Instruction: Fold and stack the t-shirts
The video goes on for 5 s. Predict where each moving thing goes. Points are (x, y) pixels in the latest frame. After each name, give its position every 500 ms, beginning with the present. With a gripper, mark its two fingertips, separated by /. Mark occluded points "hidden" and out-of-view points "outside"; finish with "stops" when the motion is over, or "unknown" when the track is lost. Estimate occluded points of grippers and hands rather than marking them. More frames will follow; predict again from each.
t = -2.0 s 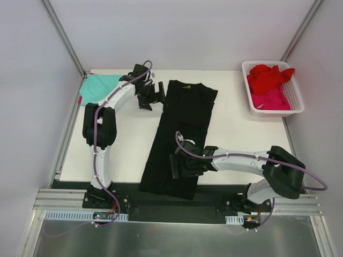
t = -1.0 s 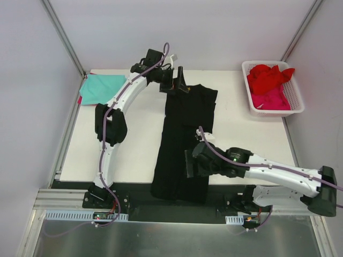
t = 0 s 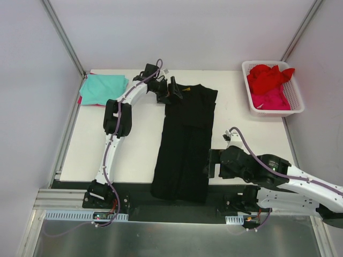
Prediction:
black t-shirt: (185, 142) (185, 142) (178, 135) (176, 134) (176, 134) (176, 134) (176, 134) (176, 134) (176, 133) (176, 130) (176, 128)
robot's left gripper: (172, 103)/(183, 97) (169, 102)/(180, 96) (155, 96)/(166, 89) (149, 105)/(163, 99) (144, 152)/(160, 148) (151, 158)/(170, 157) (161, 159)/(161, 158) (162, 166)/(163, 166) (166, 168)/(166, 168) (167, 162)/(167, 162) (163, 160)/(163, 160)
robot's right gripper: (204, 170)/(223, 169) (205, 170)/(223, 170) (204, 170)/(223, 170) (198, 166)/(217, 164) (195, 166)/(213, 164) (196, 162)/(203, 161) (198, 164)/(198, 164) (193, 169)/(193, 169) (191, 170)/(191, 170) (189, 163)/(189, 163) (190, 163)/(190, 163)

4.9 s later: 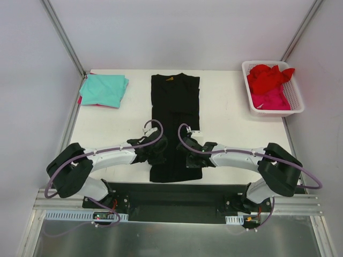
robot's left gripper: (163, 161)/(164, 161) (167, 141)/(167, 141) (154, 130)/(155, 130) (162, 108)/(162, 108) (162, 100)/(162, 100) (165, 105)/(165, 105) (164, 100)/(164, 100) (165, 94)/(165, 94) (160, 95)/(160, 95) (152, 125)/(162, 118) (151, 149)/(161, 142)
robot's right gripper: (190, 163)/(190, 163) (189, 141)/(197, 142) (206, 134)/(209, 135) (195, 116)/(195, 116) (191, 106)/(191, 106) (190, 108)/(190, 108) (192, 104)/(192, 104) (193, 99)/(193, 99) (194, 96)/(195, 98) (196, 119)/(207, 126) (202, 151)/(214, 157)

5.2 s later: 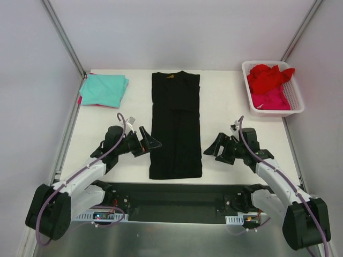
robot's left gripper: (151, 149)/(161, 144) (149, 167)/(158, 161) (151, 173)/(160, 168) (153, 175)/(160, 171) (154, 175)/(159, 172) (156, 174)/(160, 172) (158, 175)/(161, 173) (159, 175)/(160, 174) (162, 179)/(162, 179) (162, 173)/(163, 173) (159, 160)/(159, 160)
robot's right gripper: (204, 152)/(215, 158) (205, 160)/(215, 165) (203, 163)/(213, 169) (200, 165)/(210, 170) (199, 166)/(208, 170) (197, 167)/(204, 170) (193, 169)/(199, 172) (196, 173)/(197, 173) (199, 176)/(200, 176) (205, 172)/(205, 172) (205, 162)/(206, 162)

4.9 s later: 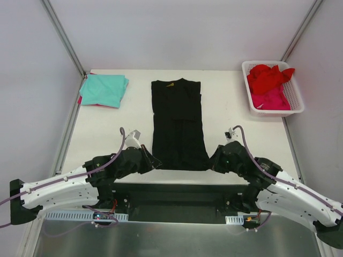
black t-shirt: (178, 126) (177, 121) (177, 117) (177, 116) (177, 116) stops
robot's left gripper: (159, 162)/(160, 161) (156, 150)/(157, 149) (158, 140)/(158, 140) (158, 129)/(158, 129) (157, 123)/(157, 123) (158, 122)/(159, 122) (160, 120)/(160, 119) (158, 118)/(159, 117) (141, 107)/(156, 100) (150, 123)/(164, 119) (159, 120)/(160, 119)
robot's right gripper: (205, 164)/(206, 164) (203, 152)/(204, 153) (203, 142)/(203, 143) (200, 131)/(201, 131) (197, 122)/(198, 122) (196, 121)/(196, 121) (196, 117)/(196, 117) (194, 113)/(198, 115) (197, 106)/(202, 108) (190, 119)/(193, 120) (190, 123)/(191, 123)

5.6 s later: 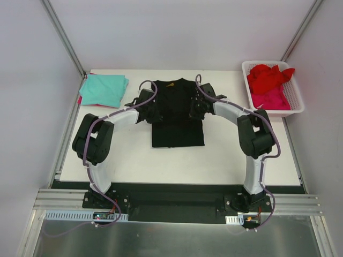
robot's left gripper: (162, 120)/(162, 120) (156, 107)/(156, 106) (154, 105)/(156, 105) (148, 106)/(163, 101) (145, 122)/(161, 117) (144, 139)/(159, 134) (140, 135)/(155, 130) (141, 138)/(153, 133) (148, 136)/(151, 135) stops
robot's right gripper: (186, 119)/(187, 119) (189, 112)/(190, 112) (193, 108)/(193, 109) (192, 109)/(193, 110) (192, 126)/(196, 128) (198, 135)/(202, 137) (198, 136)/(202, 137) (199, 137)/(203, 138) (200, 138)/(204, 139) (197, 142)/(202, 143) (195, 141)/(199, 143)

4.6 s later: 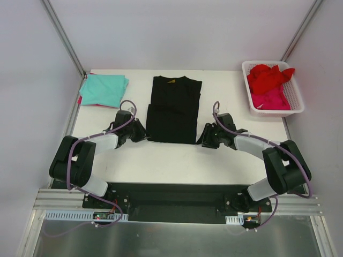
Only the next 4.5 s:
black t-shirt: (174, 110) (174, 110) (174, 110) (173, 112) (173, 115) (177, 120) (180, 129) (180, 128) (181, 124) (181, 123)
robot's left gripper: (150, 136)/(151, 135) (150, 136)/(151, 135) (150, 136)/(151, 135) (150, 138)/(150, 138) (147, 140)/(148, 140) (149, 144)/(150, 144) (151, 153)/(152, 153) (152, 136)/(152, 136) (153, 120)/(154, 120) (157, 109)/(158, 109)
robot's right gripper: (197, 143)/(202, 145) (194, 141)/(198, 143) (192, 139)/(195, 140) (194, 141)/(194, 141) (197, 143)/(197, 143) (202, 147)/(202, 147) (208, 157)/(208, 157) (210, 143)/(210, 143) (210, 127)/(210, 127) (208, 117)/(208, 117)

